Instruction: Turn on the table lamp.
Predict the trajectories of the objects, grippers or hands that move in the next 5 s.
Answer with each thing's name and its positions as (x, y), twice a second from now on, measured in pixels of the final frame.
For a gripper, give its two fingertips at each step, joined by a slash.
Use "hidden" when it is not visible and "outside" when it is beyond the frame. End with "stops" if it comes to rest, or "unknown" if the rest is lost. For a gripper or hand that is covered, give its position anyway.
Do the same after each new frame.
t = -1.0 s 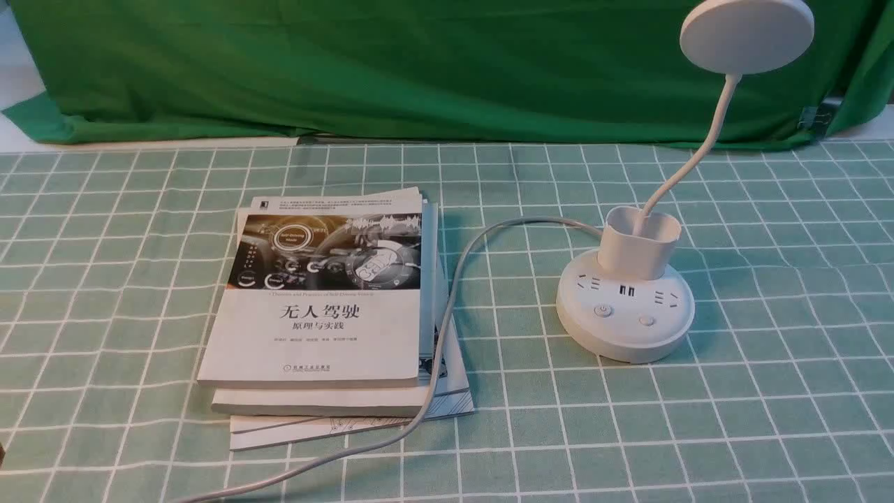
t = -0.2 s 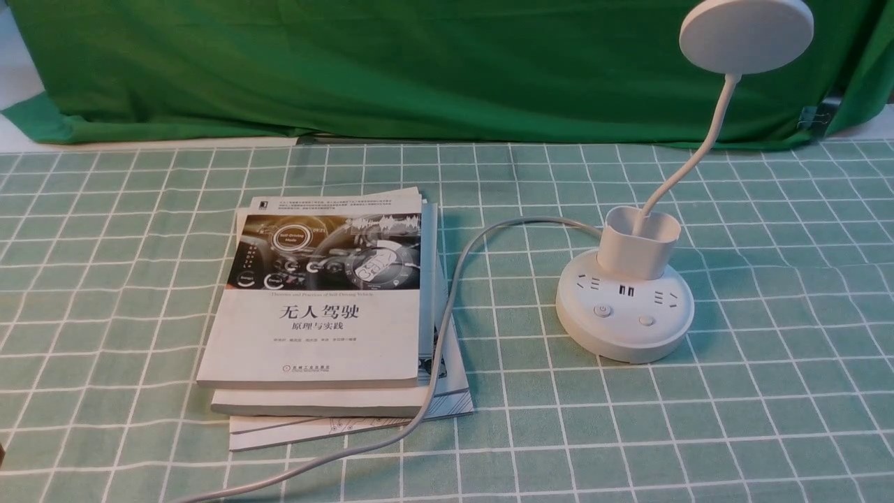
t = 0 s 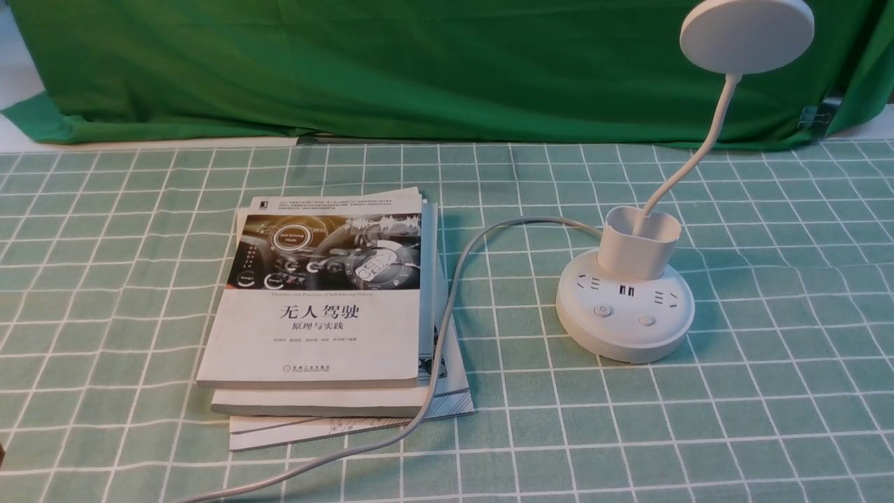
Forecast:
robot's right gripper: outside outside outside outside (701, 318)/(704, 316) (716, 301)/(719, 300) (672, 309)/(675, 308) (651, 311)/(654, 311) (647, 313)/(649, 312) (643, 317)/(646, 316) (708, 225)/(713, 223)

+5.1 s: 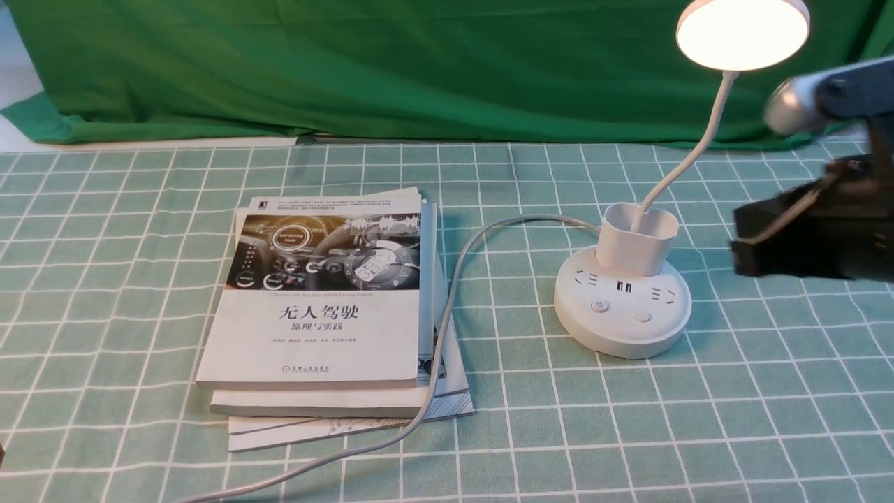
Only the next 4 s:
robot's right gripper: (744, 216)/(750, 215) outside outside outside outside stops

